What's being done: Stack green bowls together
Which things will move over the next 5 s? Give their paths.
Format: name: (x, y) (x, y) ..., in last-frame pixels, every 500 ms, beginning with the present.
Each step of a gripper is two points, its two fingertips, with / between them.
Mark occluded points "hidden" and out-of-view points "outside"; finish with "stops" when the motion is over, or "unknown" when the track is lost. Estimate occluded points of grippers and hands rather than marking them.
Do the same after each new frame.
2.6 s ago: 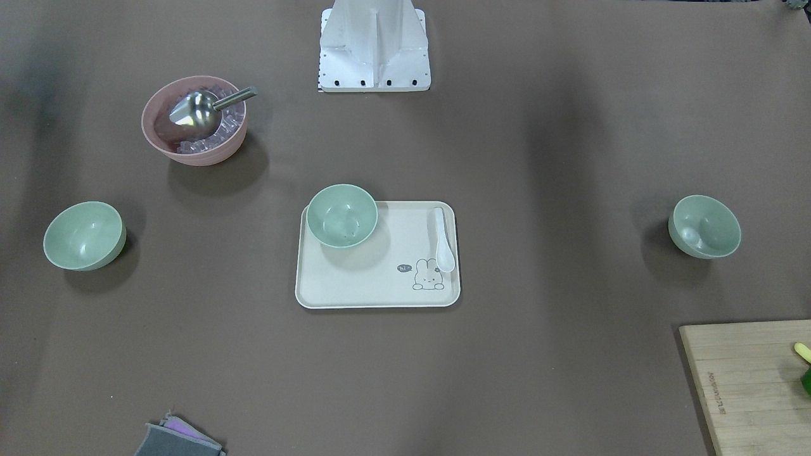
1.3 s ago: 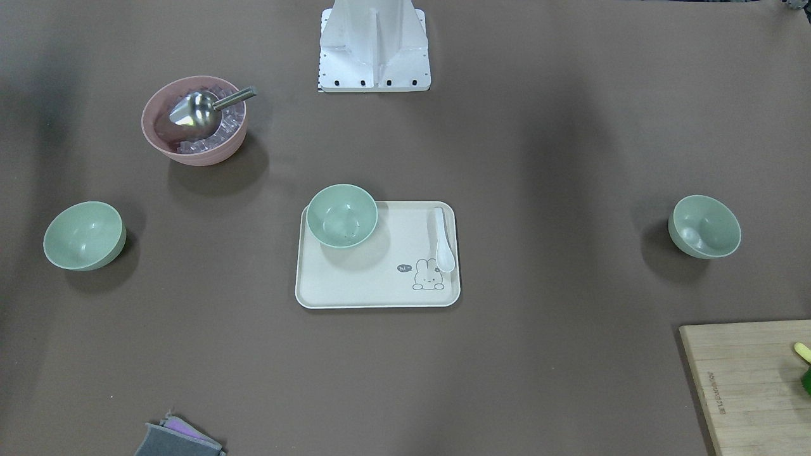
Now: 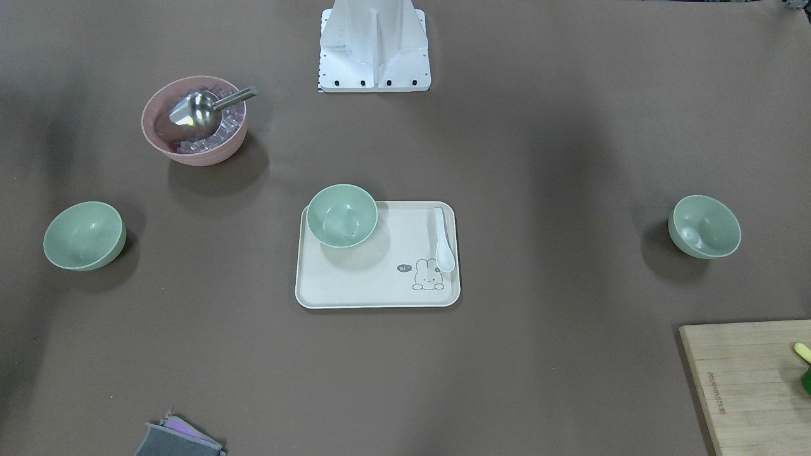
green bowl: (705, 227) (705, 227) (705, 227) (705, 227) (706, 227) (699, 225) (682, 229) (613, 227) (498, 220) (383, 213) (335, 211)
robot's left gripper: outside outside/(785, 198) (801, 219)/(756, 213) (771, 227)/(731, 220) (751, 230)/(726, 225) (734, 229)/(733, 229) (720, 231)/(718, 231) (629, 227)/(627, 227) (482, 203)/(480, 203) (387, 196)/(385, 197) (370, 199)/(368, 200)
robot's right gripper: outside outside (26, 198)/outside (30, 199)/outside stops

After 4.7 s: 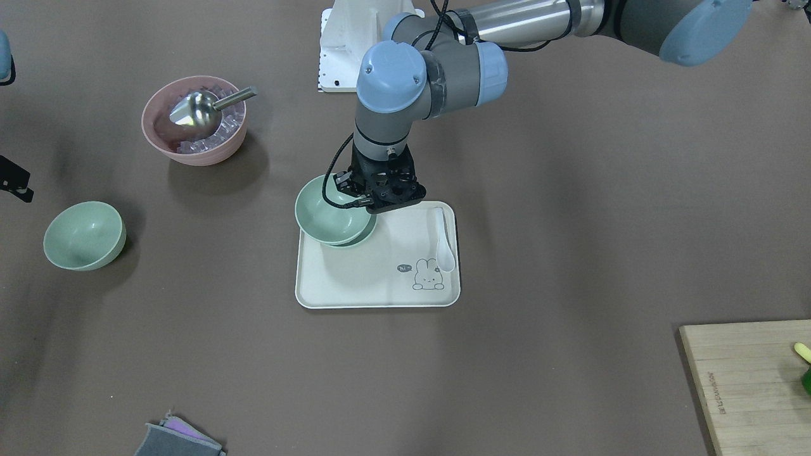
robot's left gripper: (373, 198)/(371, 198) (370, 200)/(369, 200) (374, 202)/(372, 203) (375, 203)/(373, 204) (373, 203)/(371, 203) (374, 204)/(372, 204) (374, 205)/(372, 205) (374, 206)/(372, 207) (380, 206)/(364, 209) (430, 189)/(387, 195) (570, 180)/(526, 179)

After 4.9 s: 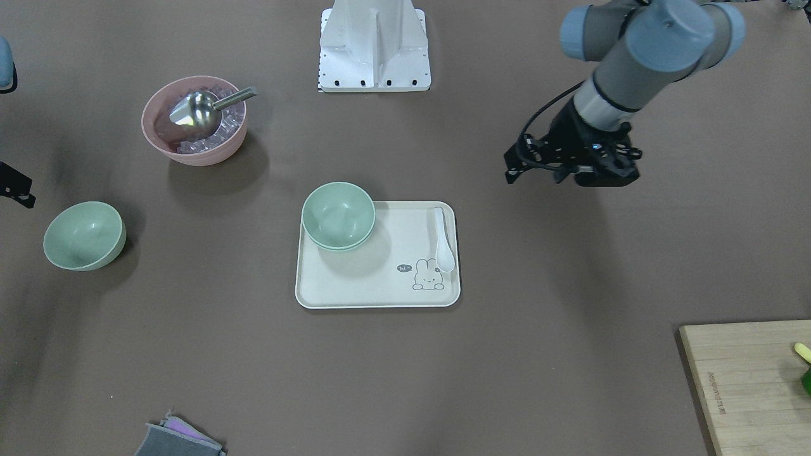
green bowl: (85, 236) (85, 236) (85, 236) (85, 236) (85, 236) (84, 236) (85, 237) (91, 241) (127, 241) (201, 236) (255, 233)
robot's left gripper: (523, 181)/(480, 182) (696, 182)/(649, 175) (765, 176)/(716, 166) (767, 176)/(718, 166) (767, 176)/(718, 166) (767, 176)/(718, 166) (767, 176)/(718, 166) (770, 175)/(721, 166) outside/(769, 155) outside outside
robot's right gripper: (34, 206)/outside (43, 215)/outside (60, 231)/(23, 233) (65, 233)/(38, 234) (63, 233)/(43, 234) (63, 233)/(45, 234) (57, 233)/(52, 233) (60, 239)/(58, 239) (66, 246)/(64, 246) (140, 240)/(138, 239) (264, 217)/(262, 216)

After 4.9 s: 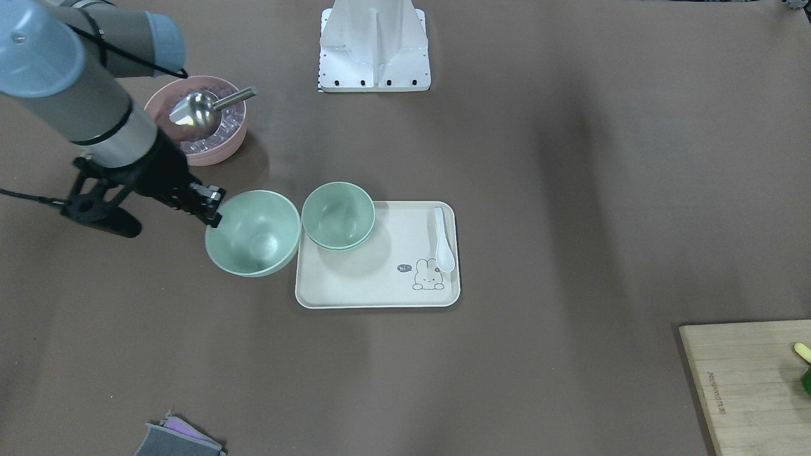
green bowl: (253, 233) (286, 223) (330, 209) (337, 207) stops
robot's right gripper: (231, 225)/(229, 224) (303, 203)/(301, 202) (310, 199)/(308, 198) (308, 200)/(306, 199) (309, 200)/(307, 199) (310, 201)/(308, 201) (312, 205)/(310, 204) (310, 205)/(309, 205) (313, 207)/(303, 204) (302, 221)/(258, 213) (197, 247)/(141, 242)

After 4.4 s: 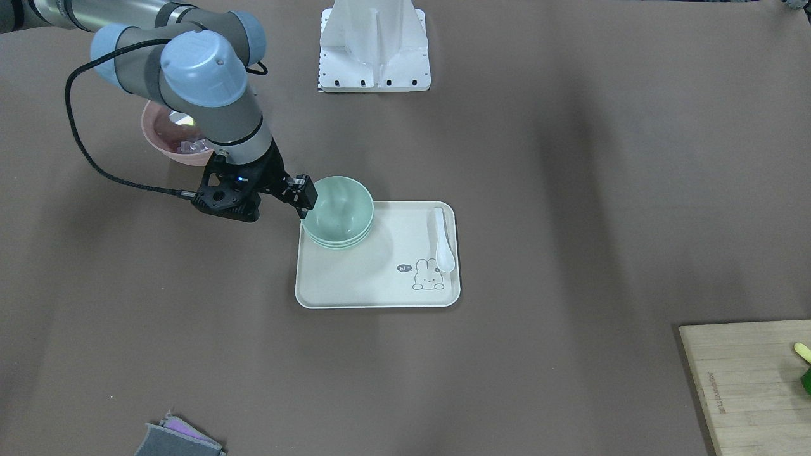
robot's right gripper: (306, 220)/(267, 211) (214, 244)/(159, 239) (53, 246)/outside outside outside stops

